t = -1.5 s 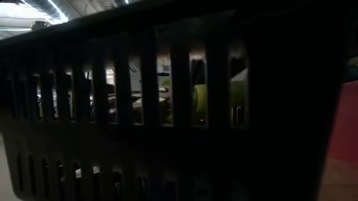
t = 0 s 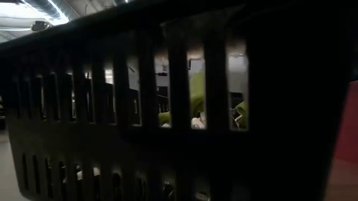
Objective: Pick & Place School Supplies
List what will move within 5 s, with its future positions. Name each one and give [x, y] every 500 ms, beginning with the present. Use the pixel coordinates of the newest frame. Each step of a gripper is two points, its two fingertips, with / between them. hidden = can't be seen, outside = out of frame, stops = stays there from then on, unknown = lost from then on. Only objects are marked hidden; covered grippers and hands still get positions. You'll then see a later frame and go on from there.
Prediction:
black slotted plastic basket: [173, 111] [173, 111] [173, 111] [173, 111] [173, 111] [187, 106] [196, 106] [196, 106] [198, 107] [200, 108] [212, 114]
left gripper: outside outside outside [122, 61]/[116, 56] [129, 61]/[123, 56] stops
right gripper: outside outside outside outside [215, 95]/[235, 92] [210, 112]/[232, 112] [207, 106]/[227, 106] [213, 109]/[227, 109] [221, 111]/[235, 110] [230, 113]/[244, 111] [233, 113]/[248, 111]

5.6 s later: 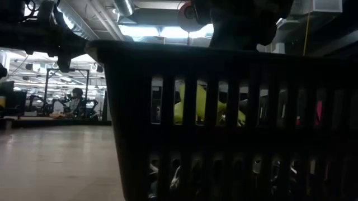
black slotted plastic basket: [243, 130] [238, 129] [232, 128] [227, 127] stops
right gripper: [227, 109]/[243, 109] [227, 101]/[249, 101] [228, 92]/[255, 92] [229, 84]/[260, 84] [215, 94]/[240, 91] [195, 101]/[219, 100] [187, 102]/[210, 102] [175, 82]/[197, 83] [155, 52]/[175, 55] [181, 47]/[201, 50] [246, 56]/[266, 59]

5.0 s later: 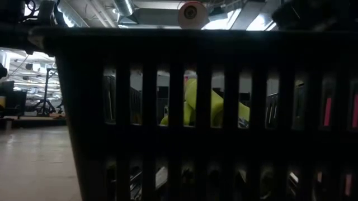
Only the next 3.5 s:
right gripper: [246, 56]/[266, 59] [285, 70]/[305, 73] [310, 78]/[330, 81] [308, 77]/[328, 80] [306, 76]/[326, 79] stops

